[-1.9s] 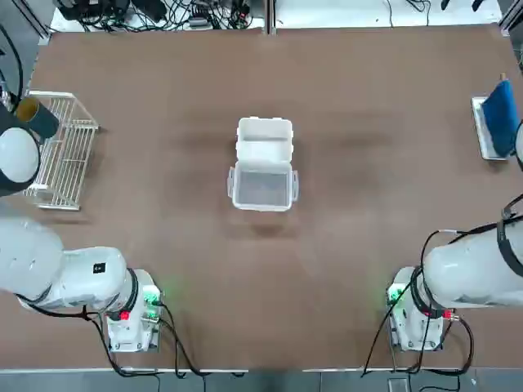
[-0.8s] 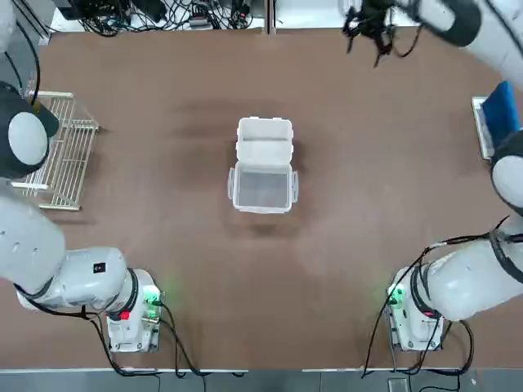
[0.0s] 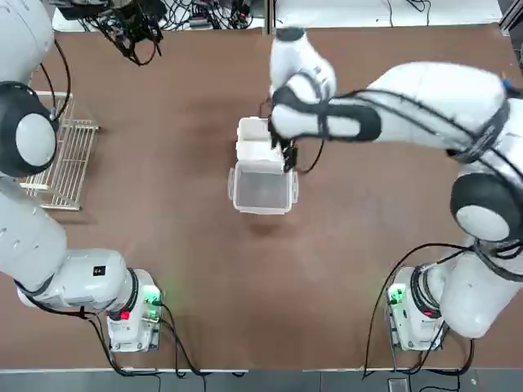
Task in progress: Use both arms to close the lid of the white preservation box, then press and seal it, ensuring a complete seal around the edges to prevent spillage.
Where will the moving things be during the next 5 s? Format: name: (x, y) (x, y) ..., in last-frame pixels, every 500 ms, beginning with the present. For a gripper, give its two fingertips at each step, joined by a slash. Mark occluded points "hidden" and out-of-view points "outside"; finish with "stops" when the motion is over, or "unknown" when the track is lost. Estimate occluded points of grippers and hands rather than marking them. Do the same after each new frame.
white plastic box with hinged lid: (263, 166) (263, 166) (263, 166) (263, 166) (263, 165) (263, 165) (263, 164) (263, 161) (263, 156) (264, 148) (264, 145)
left gripper: (139, 63)/(161, 56) (145, 68)/(164, 62) (152, 73)/(166, 68) (159, 78)/(169, 73) (159, 75)/(169, 70) (160, 71)/(170, 67) (162, 68)/(168, 66) (162, 64)/(165, 63) (161, 61)/(164, 60) (161, 62)/(164, 61) (171, 69)/(175, 67)
right gripper: (270, 151)/(285, 172) (267, 169)/(278, 188) (264, 187)/(271, 204) (261, 205)/(264, 220) (262, 208)/(264, 218) (262, 210)/(265, 216) (262, 209)/(265, 211) (261, 201)/(264, 202) (260, 185)/(263, 186) (261, 155)/(264, 155) (262, 127)/(265, 128)

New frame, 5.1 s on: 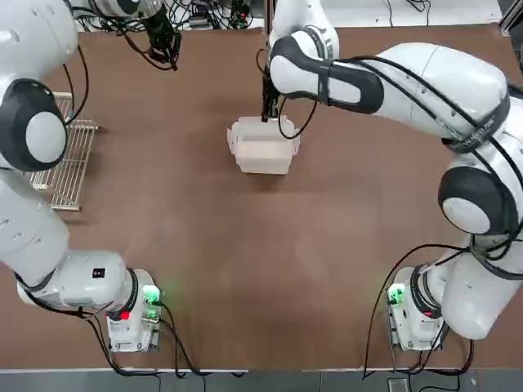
left gripper: (174, 70)/(177, 69) (181, 74)/(185, 73) (191, 81)/(195, 79) (201, 98)/(204, 96) (211, 116)/(214, 113) (219, 125)/(222, 123) (226, 130)/(229, 127) (230, 133)/(233, 131) stops
right gripper: (262, 122)/(266, 122) (266, 114)/(270, 114) (270, 96)/(273, 96) (265, 109)/(268, 110) (259, 123)/(263, 124) (257, 128)/(261, 129) stops

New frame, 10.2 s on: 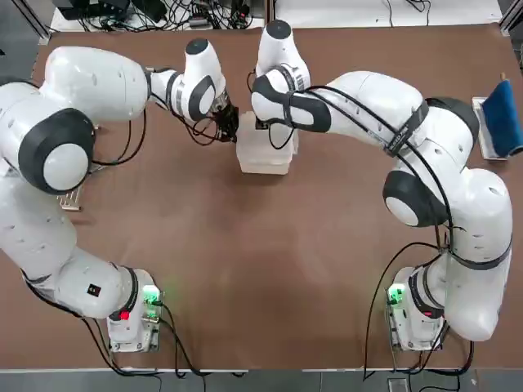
left gripper: (234, 143)/(237, 140) (227, 135)/(230, 133) (225, 116)/(228, 115) (239, 111)/(242, 109) (261, 119)/(264, 117) (273, 124)/(276, 122) (277, 124)/(280, 122) stops
right gripper: (257, 128)/(261, 129) (257, 127)/(261, 128) (260, 118)/(263, 119) (288, 117)/(291, 118) (311, 134)/(314, 134) (311, 144)/(314, 145) (303, 146)/(306, 148) (297, 149)/(300, 151) stops

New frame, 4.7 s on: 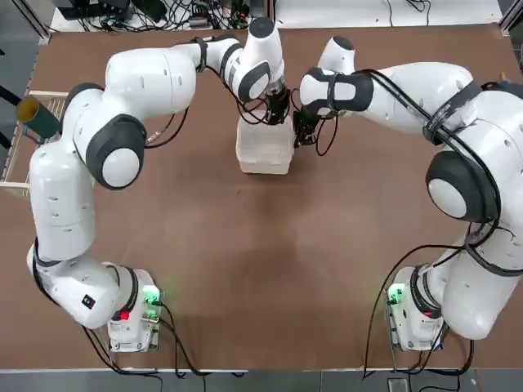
left gripper: (280, 124)/(284, 122) (280, 124)/(284, 122) (280, 124)/(284, 122) (280, 124)/(284, 122) (280, 124)/(284, 122) (280, 124)/(284, 122) (272, 110)/(275, 108) (261, 101)/(264, 100) (253, 113)/(257, 111) (246, 125)/(249, 123) (245, 126)/(249, 125)
right gripper: (294, 147)/(297, 149) (293, 147)/(296, 149) (293, 147)/(295, 149) (293, 147)/(295, 149) (292, 147)/(294, 149) (292, 143)/(295, 144) (302, 121)/(306, 122) (307, 99)/(310, 101) (295, 95)/(298, 96) (282, 90)/(285, 91) (275, 100)/(277, 102)

